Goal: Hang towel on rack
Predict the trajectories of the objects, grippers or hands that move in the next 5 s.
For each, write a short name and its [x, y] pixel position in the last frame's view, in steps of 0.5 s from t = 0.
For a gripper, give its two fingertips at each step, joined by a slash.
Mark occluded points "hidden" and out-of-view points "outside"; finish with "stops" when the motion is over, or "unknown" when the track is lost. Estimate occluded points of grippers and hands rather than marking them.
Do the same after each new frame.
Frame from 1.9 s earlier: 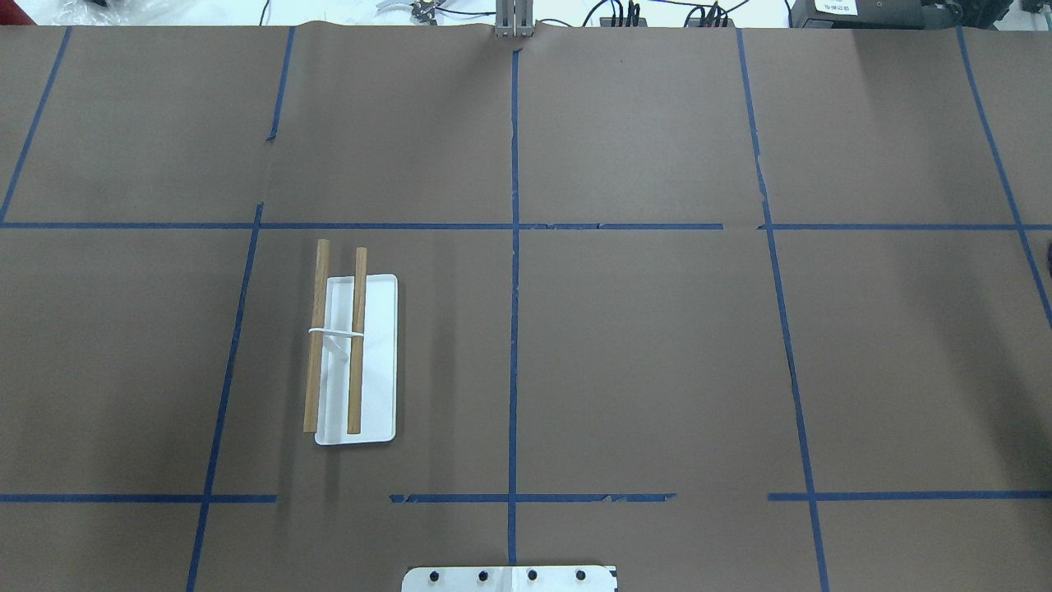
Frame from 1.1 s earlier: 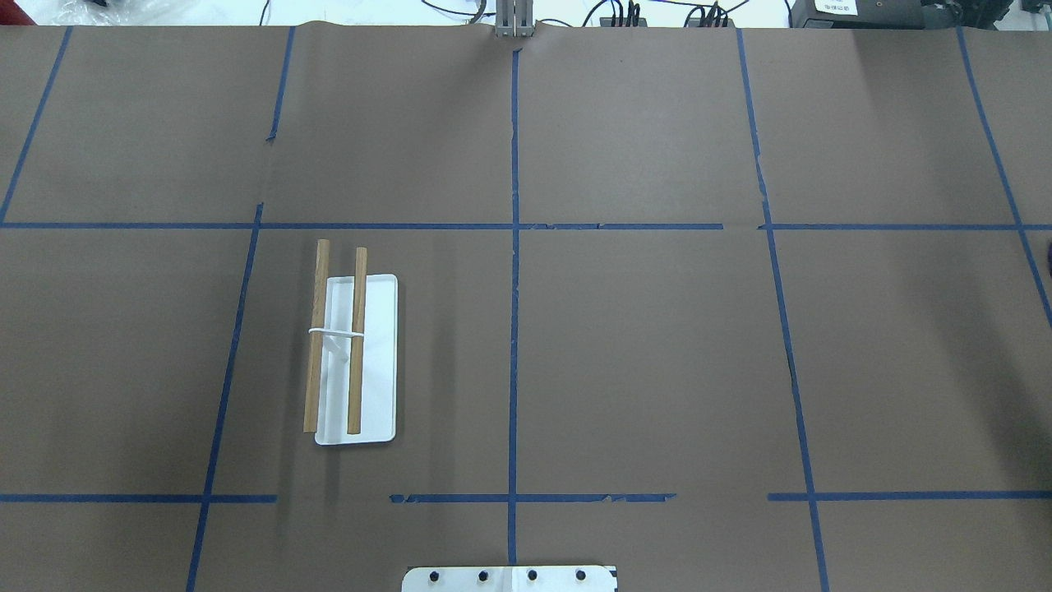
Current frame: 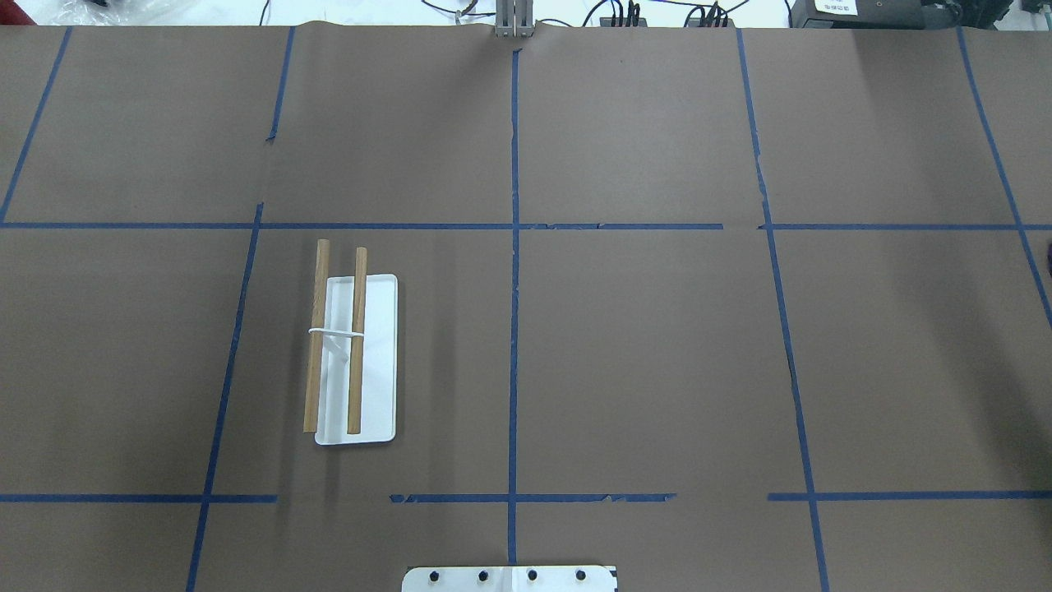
purple towel: hidden hidden hidden hidden hidden hidden [1044, 275] [912, 271] [766, 267] [620, 264] [540, 277]
robot's left gripper: outside outside outside outside outside outside outside outside outside outside/[0, 110] [102, 152]/[151, 111]
robot's right gripper: outside outside outside outside outside outside outside outside [850, 175]/[851, 176] [646, 201]/[647, 202] [539, 237]/[540, 237]

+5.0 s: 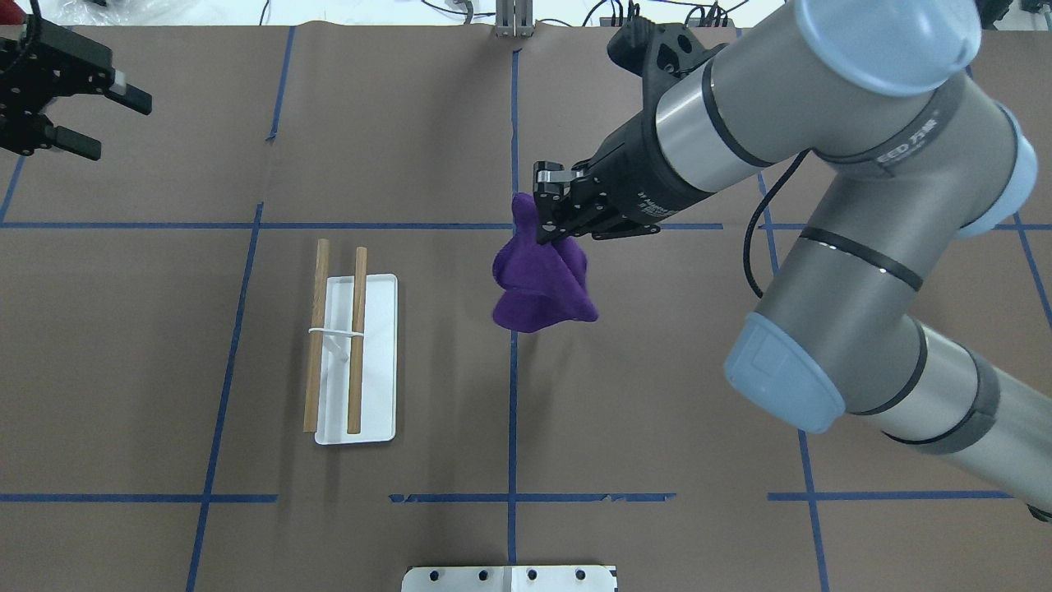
purple towel: [541, 276] [501, 296] [451, 307] [441, 313] [445, 315] [454, 314] [459, 312] [439, 310] [408, 318] [343, 304] [322, 301]
robot's left gripper: [99, 151]/[147, 109] [186, 179]/[232, 141] [312, 222]/[363, 168] [367, 242]/[417, 187] [410, 269]/[456, 220] [436, 260]/[450, 246] [442, 250]/[444, 248] [445, 247]/[447, 245] [402, 260]/[404, 259] [264, 249]/[265, 247] [205, 255]/[207, 253]
robot's right gripper: [541, 236]/[543, 236] [483, 251]/[484, 251] [448, 261]/[450, 261] [437, 269]/[439, 269] [436, 273]/[437, 273] [440, 275]/[441, 275] [441, 274]/[446, 274] [469, 290]/[528, 287] [618, 267]/[689, 271] [768, 224]/[836, 231] [812, 221]/[880, 225]

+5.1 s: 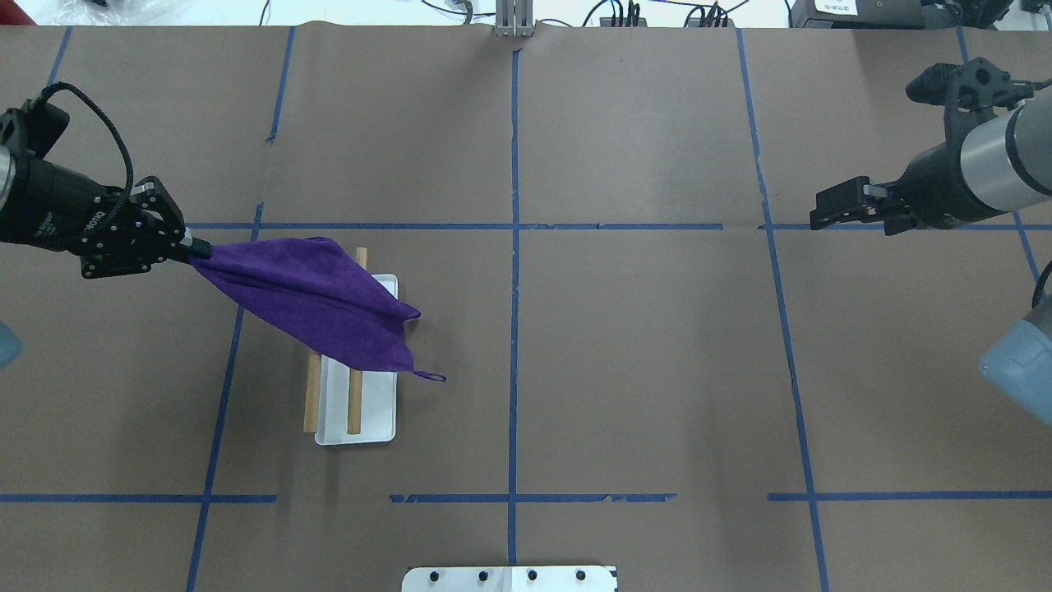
purple towel: [319, 301] [343, 309] [352, 312] stops
robot's left gripper: [204, 258]/[207, 255] [146, 294]/[183, 264] [36, 268]/[81, 254] outside outside outside outside outside outside outside outside
robot's right gripper: [815, 221]/[883, 226] [838, 214]/[907, 219] [956, 225]/[1024, 225] outside outside outside outside outside outside outside outside

